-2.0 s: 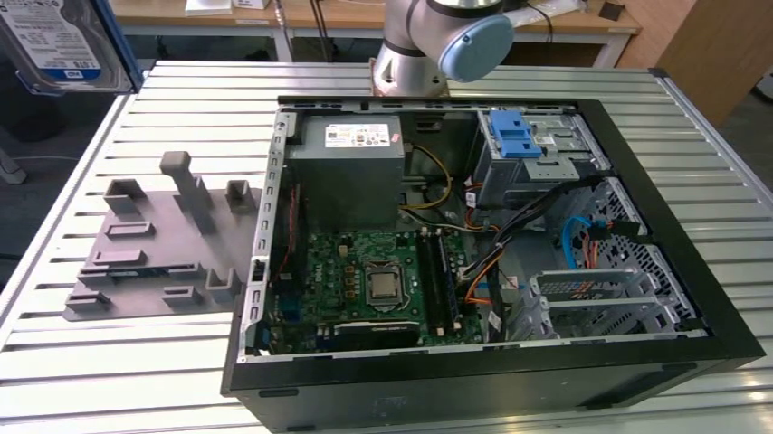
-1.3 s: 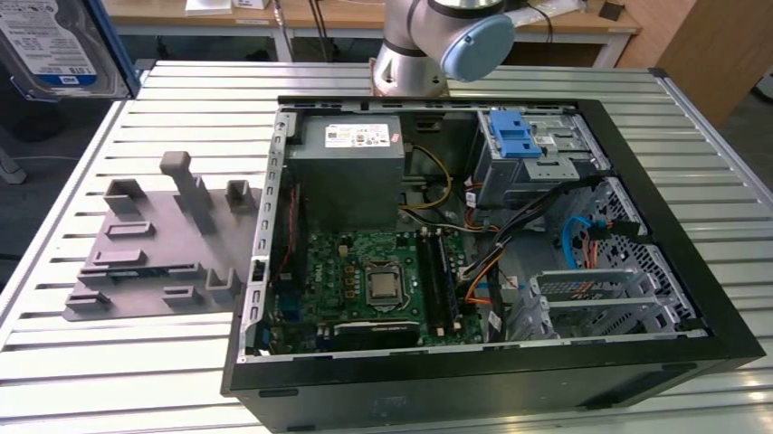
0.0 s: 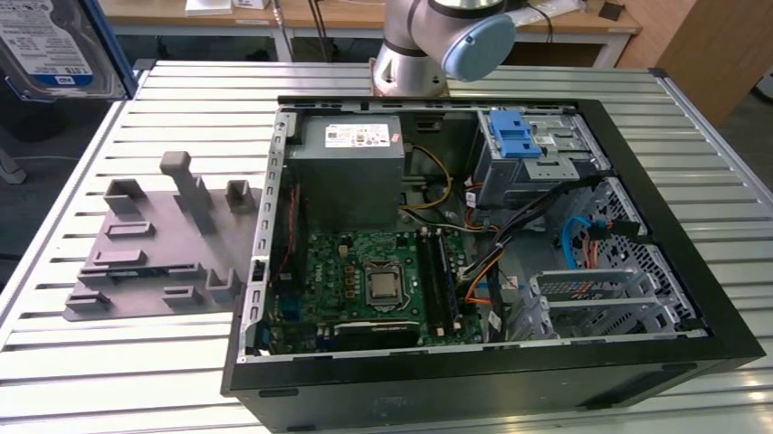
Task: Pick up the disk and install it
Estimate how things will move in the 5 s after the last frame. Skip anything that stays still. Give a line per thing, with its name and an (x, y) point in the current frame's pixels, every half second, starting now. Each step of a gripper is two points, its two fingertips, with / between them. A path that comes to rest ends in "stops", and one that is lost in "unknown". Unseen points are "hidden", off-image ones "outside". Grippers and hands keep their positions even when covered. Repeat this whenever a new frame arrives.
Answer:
hard disk in blue caddy: (44, 19) (41, 23) (39, 27) (37, 31) (38, 33) (40, 35) (55, 36) (69, 37) (73, 38) stops
gripper: outside outside outside outside outside outside outside (13, 3)/outside (23, 4)/(7, 20) stops

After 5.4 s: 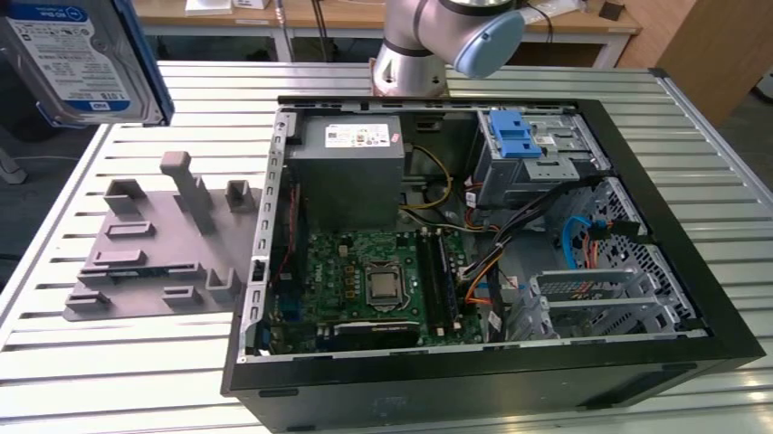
hard disk in blue caddy: (77, 41) (78, 43) (83, 43) (92, 46) (101, 48) (108, 50) (113, 52) (117, 54) (123, 56) (129, 58) (135, 60)
gripper: (20, 5)/(4, 22) (19, 7)/(3, 24) (21, 7)/(5, 26) (30, 11)/(15, 30) (45, 13)/(31, 32) (53, 15)/(39, 34) (56, 17)/(42, 37) (60, 20)/(46, 39) (66, 22)/(52, 42) (72, 25)/(58, 45) (79, 27)/(66, 47)

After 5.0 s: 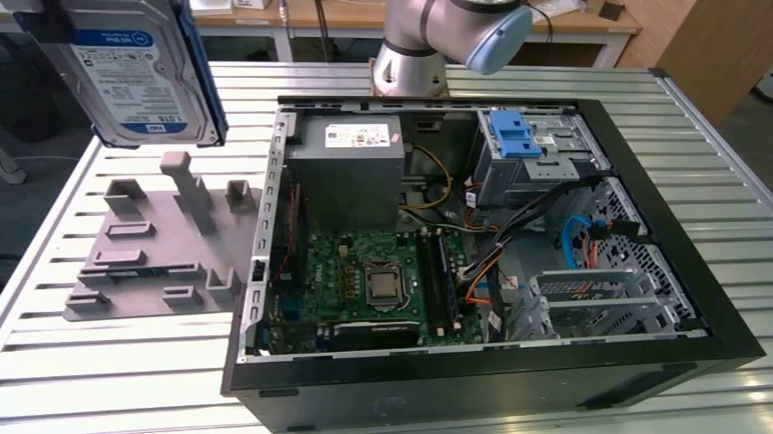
hard disk in blue caddy: (135, 60) (146, 62) (158, 63) (169, 64) (177, 65) (184, 66) (191, 67) (198, 69) (203, 70) (209, 71) (216, 72)
gripper: (79, 27)/(66, 47) (90, 28)/(78, 49) (103, 30)/(91, 50) (116, 31)/(105, 52) (127, 32)/(116, 53) (134, 33)/(124, 54) (140, 34)/(130, 55) (147, 36)/(137, 57) (153, 37)/(143, 58) (159, 39)/(150, 60) (167, 40)/(159, 62)

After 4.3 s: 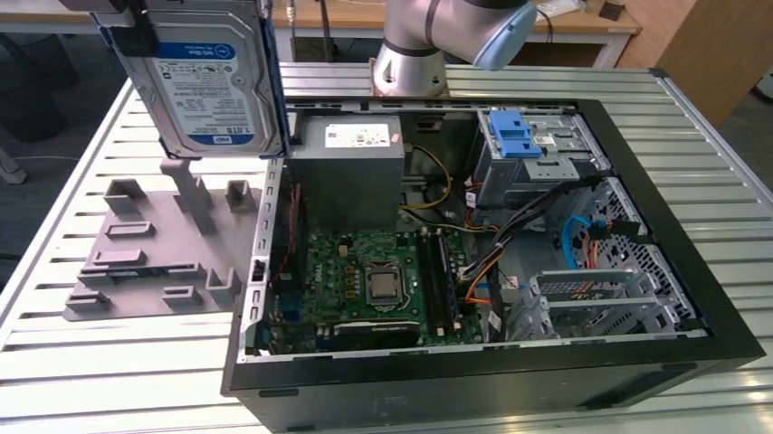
hard disk in blue caddy: (207, 70) (213, 72) (224, 74) (238, 76) (247, 77) (257, 79) (266, 80) (275, 81) (284, 83) (295, 85) (309, 86)
gripper: (156, 38)/(147, 59) (164, 39)/(155, 61) (176, 41)/(168, 63) (190, 43)/(182, 65) (199, 45)/(192, 67) (209, 46)/(203, 68) (219, 48)/(213, 70) (227, 49)/(222, 71) (236, 51)/(231, 73) (247, 53)/(243, 75) (260, 54)/(257, 77)

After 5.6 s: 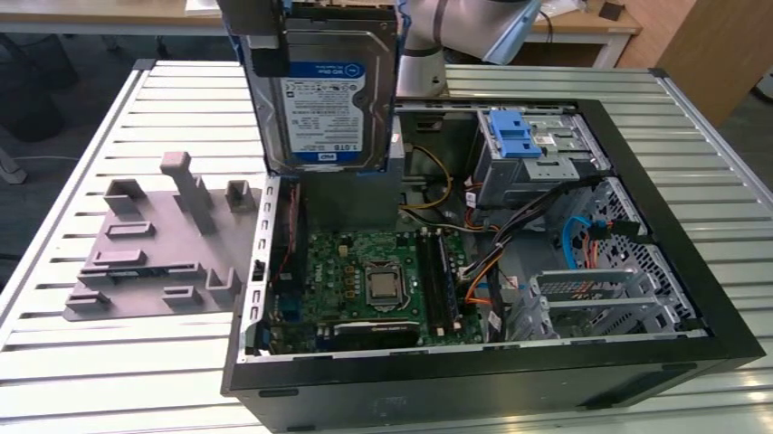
hard disk in blue caddy: (326, 87) (338, 88) (350, 88) (361, 89) (372, 89) (382, 90) (393, 90) (405, 91) (415, 92) (424, 92) (433, 93)
gripper: (278, 55)/(276, 78) (292, 56)/(290, 78) (304, 56)/(303, 79) (316, 57)/(315, 79) (326, 57)/(326, 80) (337, 58)/(338, 81) (348, 58)/(350, 81) (359, 59)/(361, 82) (369, 60)/(372, 82) (379, 60)/(382, 83) (388, 61)/(392, 83)

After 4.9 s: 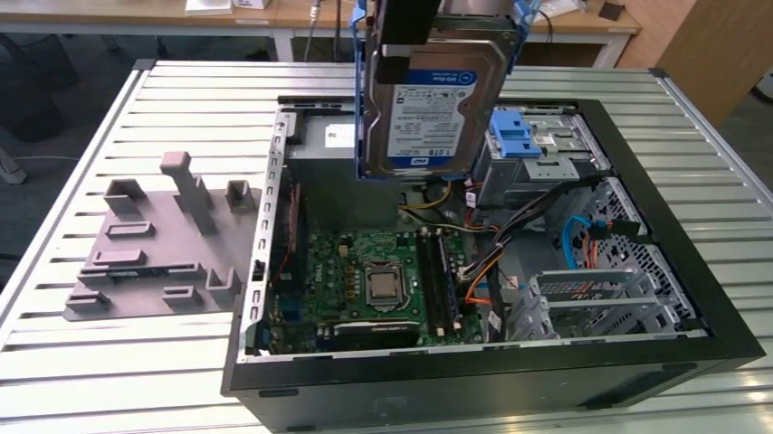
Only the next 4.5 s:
hard disk in blue caddy: (431, 93) (439, 95) (447, 97) (455, 99) (462, 103) (468, 110) (473, 119) (478, 127) (484, 129) (489, 132)
gripper: (387, 61)/(390, 83) (394, 61)/(398, 84) (402, 63)/(407, 85) (411, 65)/(416, 88) (415, 69)/(421, 92) (420, 75)/(425, 99) (423, 85)/(429, 110) (428, 92)/(435, 119) (436, 95)/(443, 122) (442, 97)/(449, 124)

